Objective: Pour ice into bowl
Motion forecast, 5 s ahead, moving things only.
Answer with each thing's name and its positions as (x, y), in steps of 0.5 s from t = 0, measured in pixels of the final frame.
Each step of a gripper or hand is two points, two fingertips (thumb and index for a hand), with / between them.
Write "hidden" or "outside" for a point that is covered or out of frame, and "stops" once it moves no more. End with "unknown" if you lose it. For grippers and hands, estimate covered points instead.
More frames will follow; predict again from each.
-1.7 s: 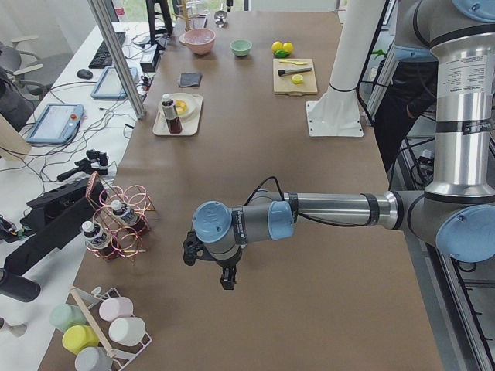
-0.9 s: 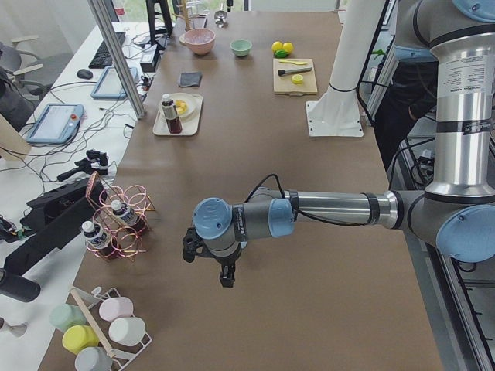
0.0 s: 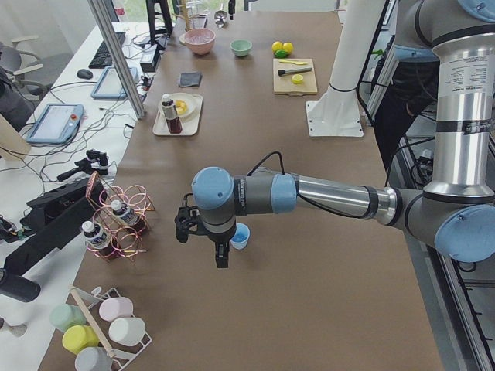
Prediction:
green bowl: (241, 48) (241, 48) (241, 48) (241, 48) (241, 48) (241, 48) (241, 48) (240, 48) (237, 49) (234, 49) (230, 51)
robot's left gripper: (224, 261)/(225, 232) (225, 250)/(221, 223) (220, 237)/(212, 213) (219, 225)/(207, 207) (221, 220)/(205, 205) (228, 225)/(210, 214) (233, 213)/(213, 206) (241, 213)/(219, 211) (252, 217)/(230, 217) (255, 222)/(234, 224) (258, 229)/(236, 232)
robot's right gripper: (233, 22)/(235, 16) (235, 31)/(236, 25) (236, 38)/(236, 31) (234, 44)/(234, 37) (234, 45)/(233, 39) (236, 45)/(236, 38) (238, 45)/(237, 40) (239, 47)/(238, 44) (239, 46)/(239, 46) (237, 46)/(237, 46) (231, 46)/(231, 45)

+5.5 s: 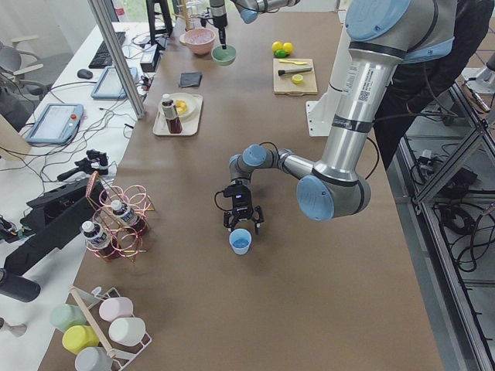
light blue cup: (241, 241) (241, 242) (240, 243) (239, 242) (234, 235) (221, 210) (215, 185) (212, 162) (219, 144) (225, 125) (236, 113)
green bowl: (224, 55) (223, 68) (223, 81) (230, 96) (237, 110) (240, 118) stops
robot's left gripper: (256, 235)/(234, 238) (254, 242)/(232, 246) (252, 246)/(231, 250) (250, 248)/(232, 251) (245, 243)/(228, 245) (231, 217)/(214, 217) (224, 192)/(207, 190) (220, 172)/(205, 169) (222, 158)/(207, 154) (230, 133)/(216, 129) (250, 117)/(237, 112)
robot's right gripper: (226, 50)/(226, 50) (222, 61)/(222, 61) (226, 74)/(226, 74) (232, 91)/(232, 91) (239, 104)/(239, 104) (242, 112)/(242, 112) (241, 117)/(241, 116) (237, 112)/(237, 110) (224, 94)/(225, 88) (217, 66)/(216, 60) (220, 49)/(220, 40)

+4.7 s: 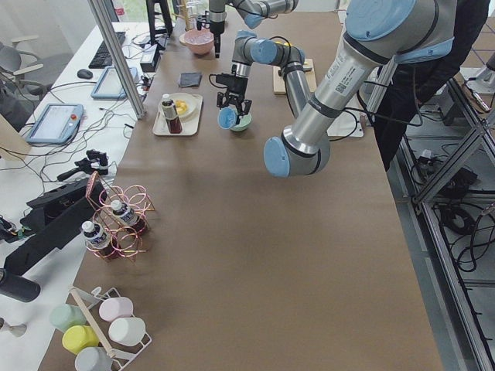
light blue cup: (227, 118) (241, 110) (253, 102) (250, 103) (246, 102) (242, 101) stops
robot's left gripper: (237, 125)/(223, 121) (257, 112)/(245, 107) (261, 108)/(249, 103) (257, 108)/(246, 103) (251, 104)/(240, 98) (245, 105)/(233, 98) (243, 105)/(231, 99) (243, 106)/(233, 100) (243, 102)/(234, 95) (245, 101)/(236, 95) (240, 102)/(231, 97)
robot's right gripper: (218, 59)/(218, 53) (220, 44)/(221, 35) (222, 32)/(222, 25) (223, 24)/(223, 18) (225, 17)/(226, 12) (231, 15)/(233, 9) (236, 13)/(239, 8) stops

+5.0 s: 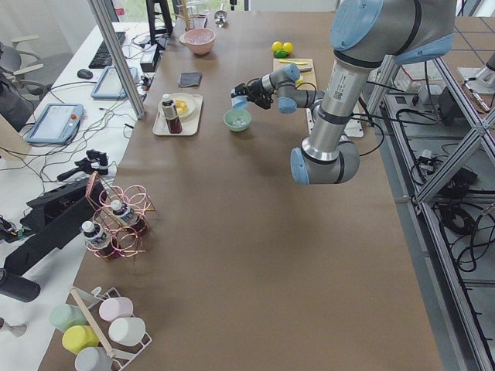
light blue cup: (240, 101) (233, 110) (226, 119) (222, 136) (222, 174) (223, 217) (225, 250) (224, 253) stops
robot's left gripper: (241, 102)/(232, 97) (234, 99)/(225, 94) (229, 112)/(217, 105) (226, 143)/(211, 136) (228, 177)/(210, 173) (233, 227)/(214, 225) (235, 265)/(216, 264) (234, 267)/(215, 265) (233, 265)/(215, 263) (237, 262)/(214, 260) (233, 251)/(211, 248)
robot's right gripper: (234, 12)/(237, 7) (233, 12)/(236, 7) (231, 13)/(234, 8) (229, 21)/(233, 15) (228, 31)/(233, 25) (227, 46)/(232, 40) (228, 66)/(233, 58) (230, 83)/(234, 73) (235, 102)/(238, 92) (240, 114)/(242, 102) (240, 116)/(242, 105)

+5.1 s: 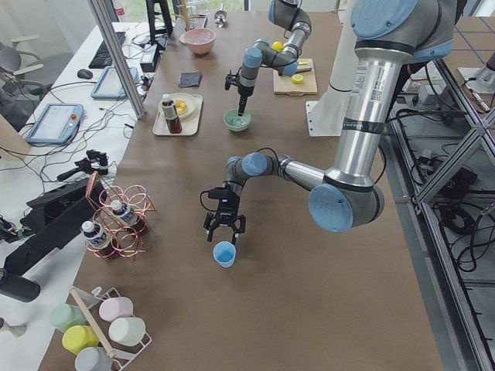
green bowl: (237, 120) (237, 120) (237, 120) (237, 119) (230, 99) (230, 76) (234, 53) (236, 41) (239, 31) stops
robot's left gripper: (232, 245)/(210, 242) (228, 213)/(208, 209) (212, 180)/(195, 173) (178, 191)/(166, 177) (173, 233)/(165, 209) (184, 249)/(181, 221) (188, 266)/(188, 237) (198, 272)/(198, 244) (198, 271)/(197, 243) (197, 270)/(197, 241) (199, 275)/(202, 246)
robot's right gripper: (240, 116)/(242, 106) (240, 117)/(242, 107) (240, 114)/(240, 112) (239, 112)/(239, 112) (230, 95)/(230, 95) (228, 70)/(228, 69) (233, 48)/(233, 47) (237, 35)/(237, 35) (239, 28)/(239, 28) stops

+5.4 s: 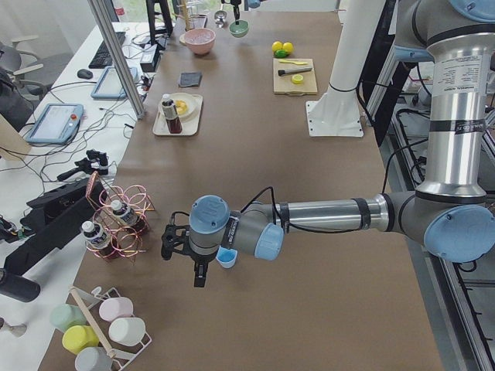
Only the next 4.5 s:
hand on the left: outside outside outside (386, 50)/(381, 56) (388, 53)/(384, 59) (386, 59)/(382, 65) (384, 63)/(379, 69) stops
hand on the right: outside outside outside outside (397, 70)/(394, 77) (397, 76)/(394, 83) (397, 82)/(395, 89) stops
robot's left gripper: (199, 280)/(202, 251) (201, 280)/(204, 252) (203, 281)/(206, 253) (204, 281)/(207, 252) (204, 281)/(207, 252) (205, 279)/(208, 251) (206, 279)/(209, 251) (208, 280)/(211, 251) (213, 279)/(215, 250) (216, 279)/(218, 250)
robot's right gripper: (239, 27)/(239, 27) (240, 28)/(240, 28) (239, 28)/(239, 27) (238, 27)/(238, 24) (233, 18)/(233, 13) (227, 7)/(228, 1) (225, 3)/outside (225, 13)/(227, 6) (230, 20)/(231, 13) (235, 19)/(236, 13)

